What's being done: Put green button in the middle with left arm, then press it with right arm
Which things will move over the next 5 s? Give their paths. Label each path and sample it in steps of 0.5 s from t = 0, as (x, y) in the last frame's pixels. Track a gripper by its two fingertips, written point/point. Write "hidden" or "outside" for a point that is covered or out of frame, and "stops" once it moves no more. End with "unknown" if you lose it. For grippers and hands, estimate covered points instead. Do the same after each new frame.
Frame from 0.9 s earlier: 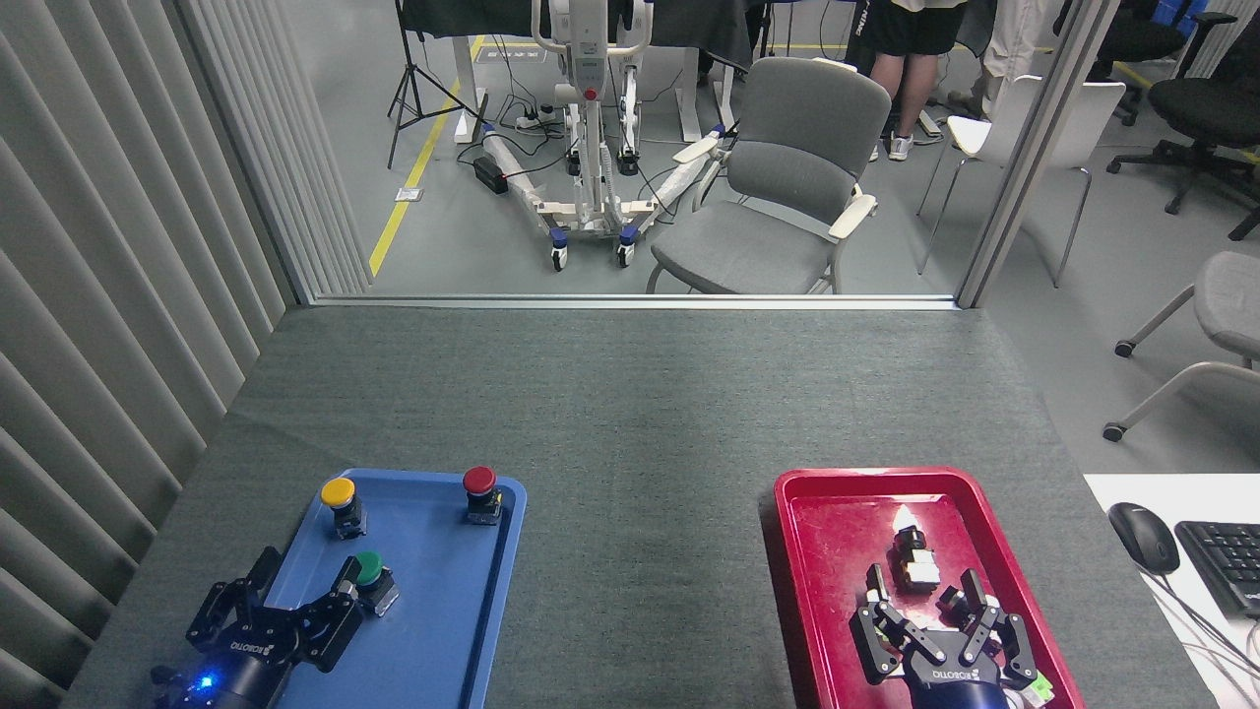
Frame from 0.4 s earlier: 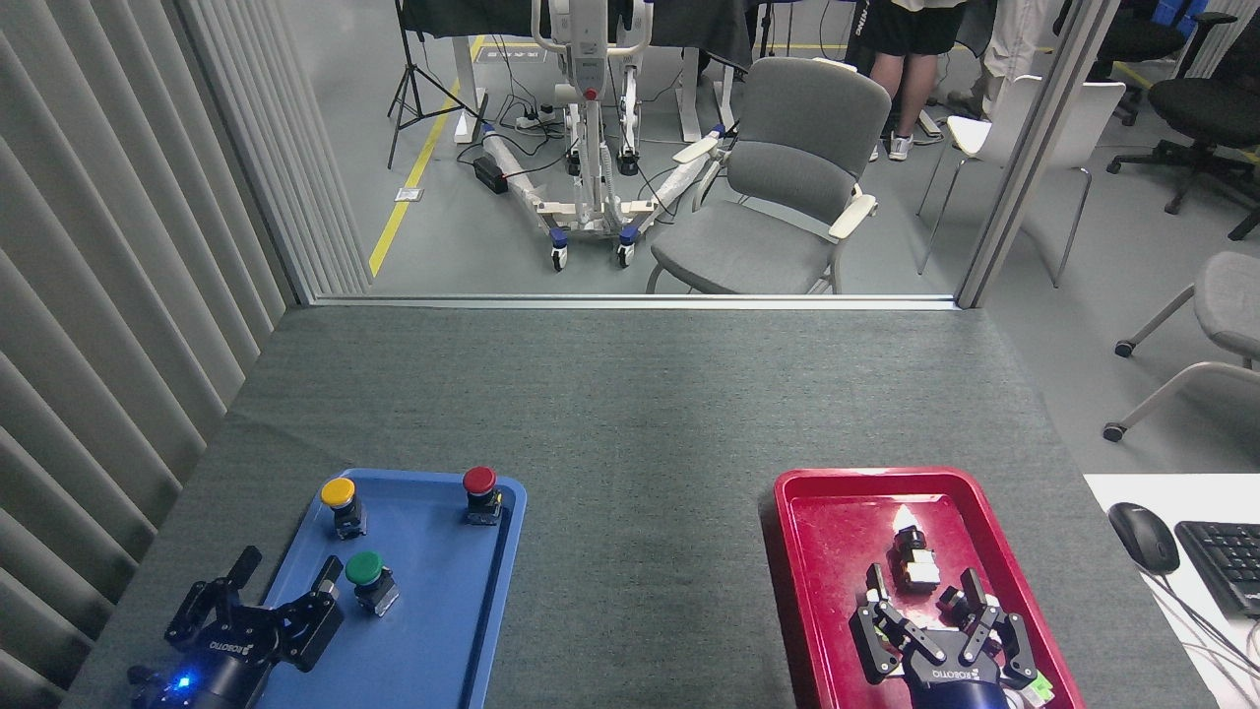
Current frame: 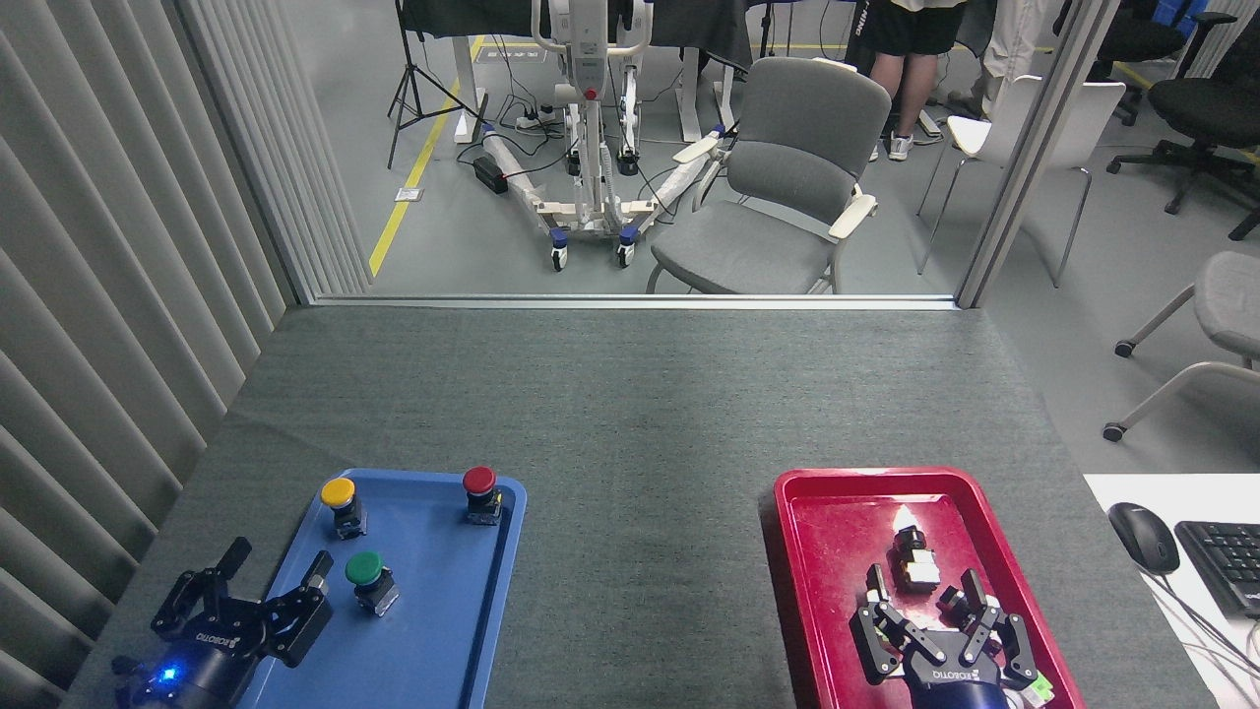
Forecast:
green push button: (370, 583) (370, 583) (370, 583) (370, 583) (370, 583) (370, 583) (372, 580) (482, 547) (597, 565) (640, 582) (642, 595)
robot's left gripper: (248, 533)/(323, 545) (250, 537)/(325, 549) (252, 538)/(326, 551) (274, 546)/(346, 561) (306, 597)/(373, 612) (346, 581)/(408, 595) (379, 565)/(379, 565) (456, 525)/(456, 525) (631, 553)/(631, 553) (619, 547)/(671, 596) (594, 527)/(645, 577)

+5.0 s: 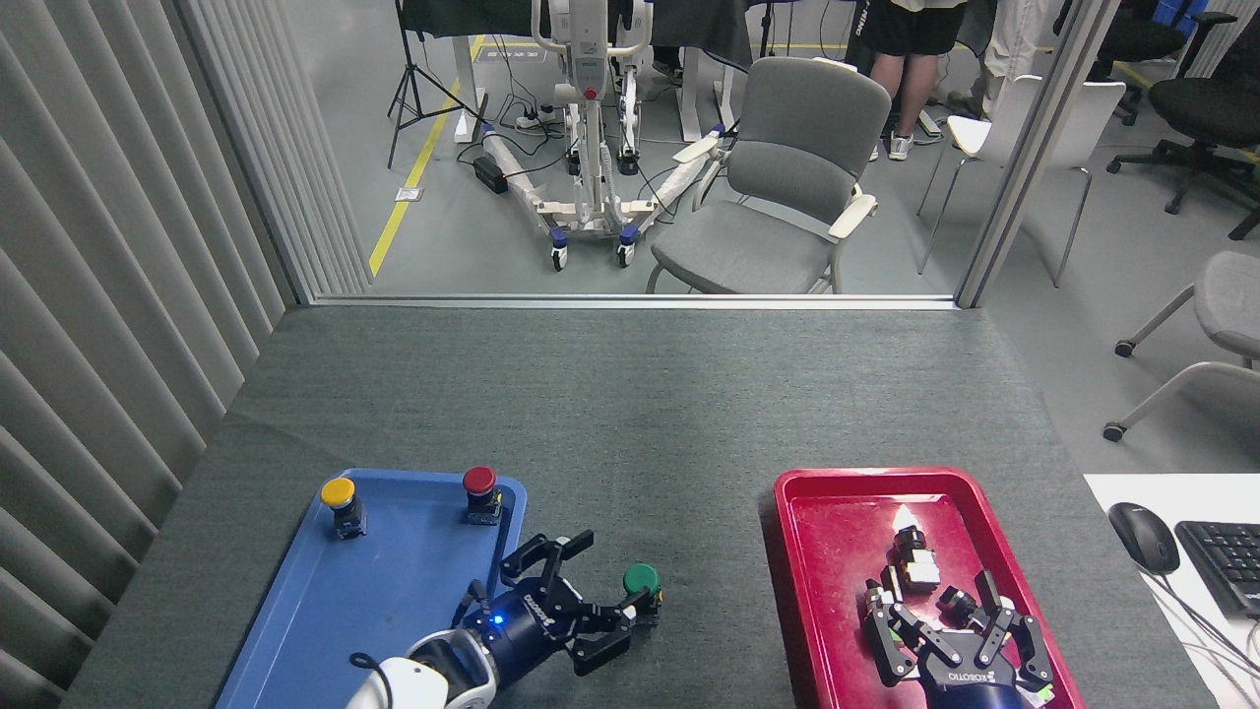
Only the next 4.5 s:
robot's left gripper: (593, 526)/(644, 576) (339, 507)/(411, 528) (272, 534)/(352, 543) (262, 546)/(342, 551) (235, 542)/(317, 543) stops
robot's right gripper: (977, 569)/(890, 567) (953, 567)/(878, 567) (851, 558)/(851, 558) (766, 538)/(766, 538) (673, 554)/(673, 554) (646, 578)/(646, 578) (646, 578)/(646, 578) (720, 542)/(644, 568) (887, 579)/(804, 586) (924, 584)/(838, 589)

